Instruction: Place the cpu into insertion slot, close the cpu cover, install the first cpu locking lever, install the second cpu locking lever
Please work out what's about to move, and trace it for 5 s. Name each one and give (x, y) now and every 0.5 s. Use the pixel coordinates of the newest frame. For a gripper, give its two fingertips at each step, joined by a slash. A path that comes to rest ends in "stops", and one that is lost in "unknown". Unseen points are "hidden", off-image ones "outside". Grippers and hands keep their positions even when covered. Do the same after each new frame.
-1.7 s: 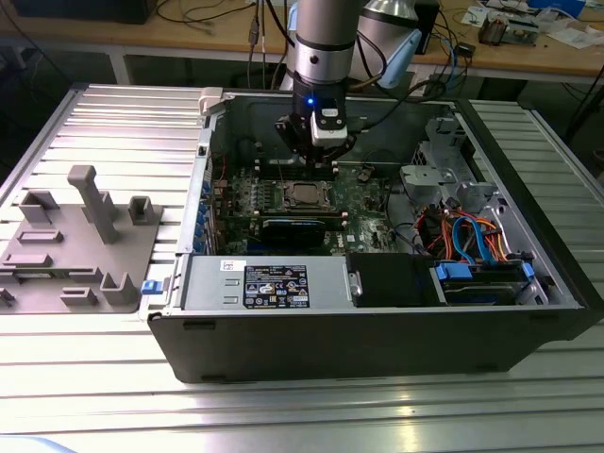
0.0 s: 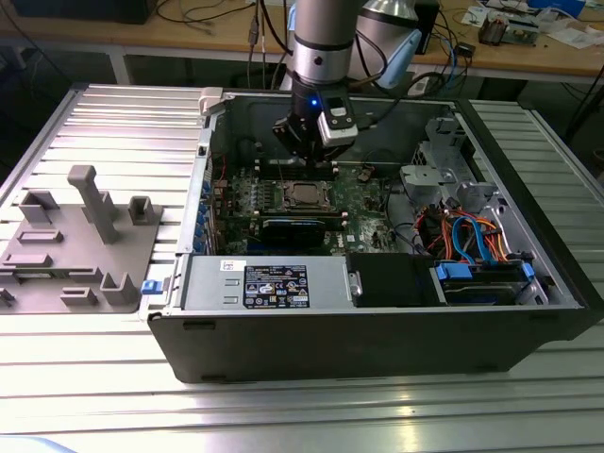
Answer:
gripper: (310, 179)/(310, 179) (306, 179)/(306, 178) (306, 178)/(306, 178) (305, 178)/(305, 178) (305, 178)/(305, 178) (300, 178)/(300, 178) (294, 178)/(294, 178) (289, 178)/(288, 178) (282, 178)/(282, 178) stops

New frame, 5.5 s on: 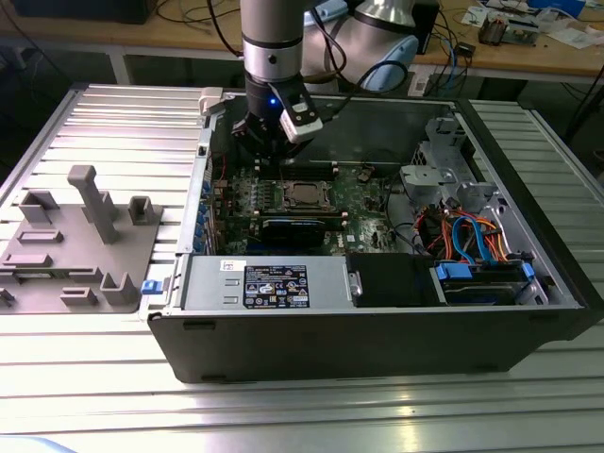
gripper: (275, 177)/(275, 177) (273, 177)/(272, 177) (272, 175)/(272, 175) (272, 171)/(272, 171) (272, 168)/(271, 168) (272, 165)/(271, 165) (272, 163)/(272, 163) (275, 163)/(274, 163) (275, 163)/(274, 163) (277, 163)/(276, 163) (283, 163)/(282, 163)

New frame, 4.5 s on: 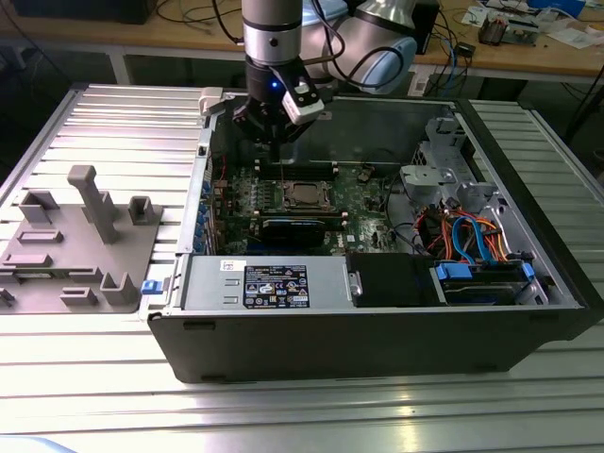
metal cpu locking lever: (282, 171) (285, 170) (291, 171) (302, 173) stops
gripper: (277, 163)/(276, 163) (283, 163)/(282, 163) (287, 163)/(286, 163) (288, 163)/(288, 163) (288, 163)/(288, 163) (289, 163)/(288, 163) (290, 165)/(290, 165) (291, 167)/(291, 167) (293, 170)/(293, 170) stops

